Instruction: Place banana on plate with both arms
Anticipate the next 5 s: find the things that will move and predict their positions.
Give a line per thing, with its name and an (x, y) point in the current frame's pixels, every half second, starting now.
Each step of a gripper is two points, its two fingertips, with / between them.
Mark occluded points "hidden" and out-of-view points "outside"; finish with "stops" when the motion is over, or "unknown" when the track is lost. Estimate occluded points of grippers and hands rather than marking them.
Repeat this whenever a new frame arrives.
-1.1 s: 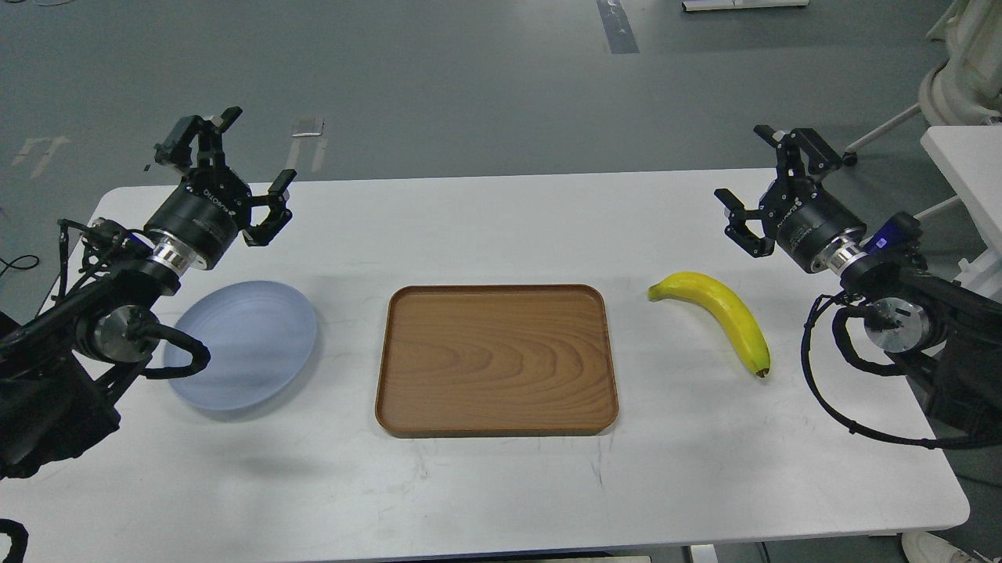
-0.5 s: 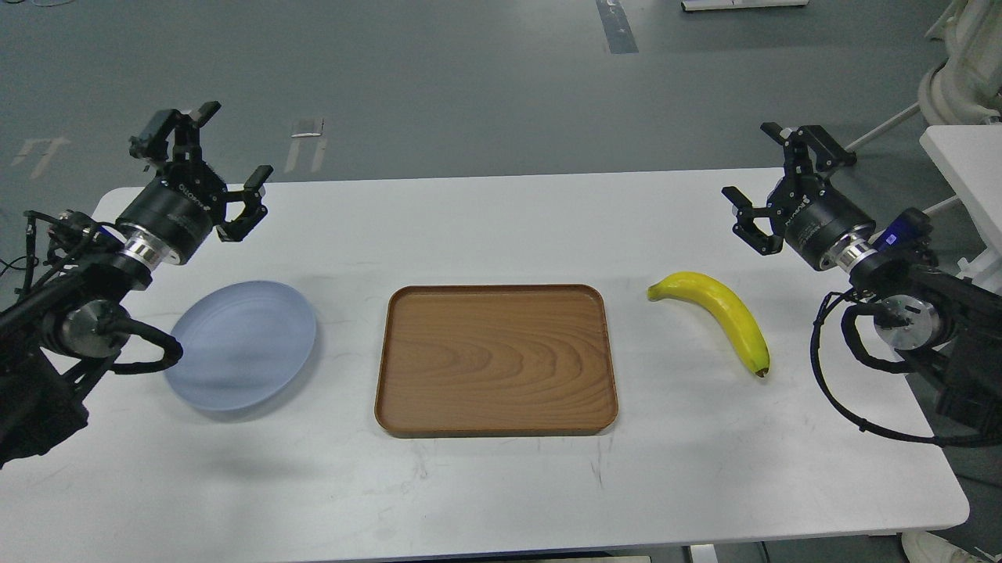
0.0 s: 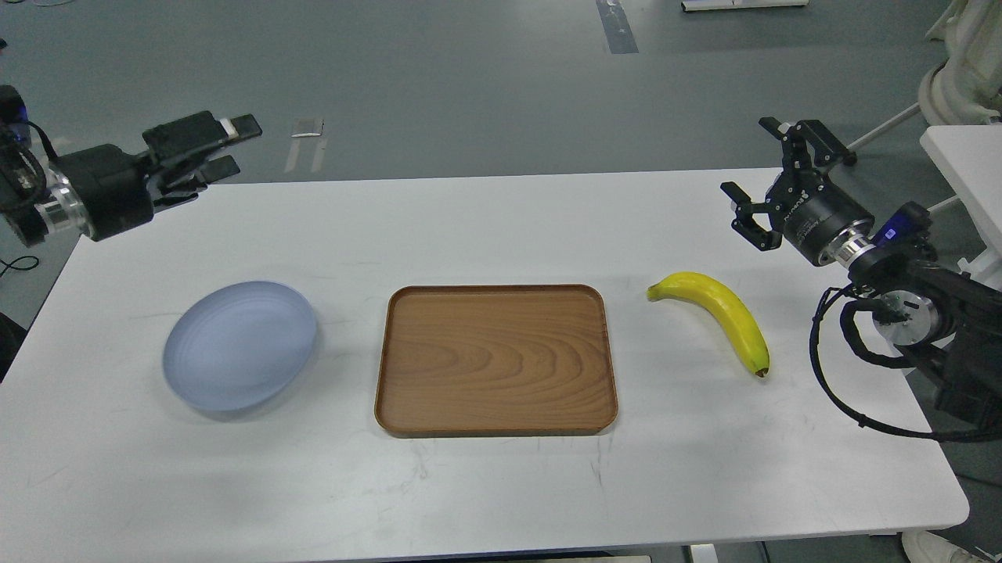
light blue plate: (240, 346) (240, 346) (240, 346) (239, 343) (258, 322) (370, 287) (489, 350) (504, 349) stops
robot's left gripper: (244, 110)/(231, 153) (197, 311)/(141, 304) (183, 348)/(143, 351) (167, 346)/(167, 346) (168, 310)/(168, 310) (347, 246)/(347, 246) (447, 298)/(447, 298) (465, 308)/(446, 300) (480, 254)/(434, 251) (266, 78)/(287, 142) (211, 93)/(255, 153)
robot's right gripper: (770, 123)/(731, 182) (763, 121)/(726, 181) (761, 121)/(723, 181) (757, 124)/(721, 184) (762, 123)/(725, 183) (777, 119)/(739, 179) (814, 116)/(775, 177) (819, 119)/(780, 180) (820, 115)/(781, 177) (756, 168)/(770, 215) (709, 289)/(758, 281)

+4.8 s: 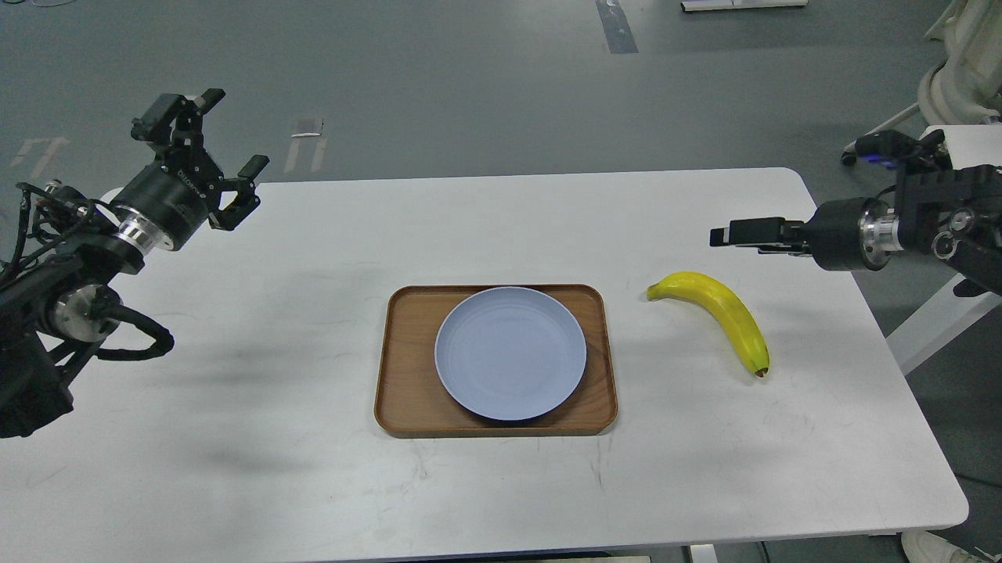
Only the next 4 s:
yellow banana: (720, 314) (720, 314) (716, 317) (679, 275) (600, 273) (546, 296) (525, 312) (519, 328) (521, 335)
robot's right gripper: (714, 244)/(759, 253) (703, 307)/(751, 290) (711, 327)/(714, 326) (699, 272)/(700, 272) (589, 280)/(589, 280) (538, 300)/(541, 298) (522, 312)/(528, 309) (509, 331)/(553, 311) (483, 194)/(527, 210)

